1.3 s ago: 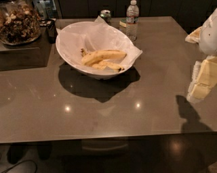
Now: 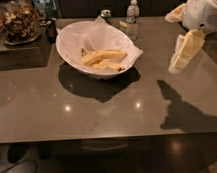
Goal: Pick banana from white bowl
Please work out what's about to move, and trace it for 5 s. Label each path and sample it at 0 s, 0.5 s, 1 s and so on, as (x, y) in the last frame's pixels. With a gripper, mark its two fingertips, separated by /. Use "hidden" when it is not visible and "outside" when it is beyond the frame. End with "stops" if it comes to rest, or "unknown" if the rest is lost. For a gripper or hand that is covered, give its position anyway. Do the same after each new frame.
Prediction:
robot gripper: (173, 71)/(166, 19) (157, 59)/(149, 13) (150, 58)/(143, 13) (142, 56)/(137, 15) (134, 53)/(130, 22) (126, 53)/(122, 27) (116, 56)/(112, 29) (105, 56)/(102, 34) (103, 59)/(101, 39) (103, 62)/(101, 42) (102, 60)/(100, 46)

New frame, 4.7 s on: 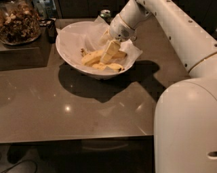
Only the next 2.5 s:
yellow banana: (103, 56) (102, 55) (104, 53) (108, 49) (116, 45) (124, 42)
robot gripper: (102, 63)/(100, 43) (101, 59)/(100, 48) (103, 56)/(102, 46) (106, 52)/(105, 42) (115, 48)/(113, 37) (122, 46)/(119, 34)

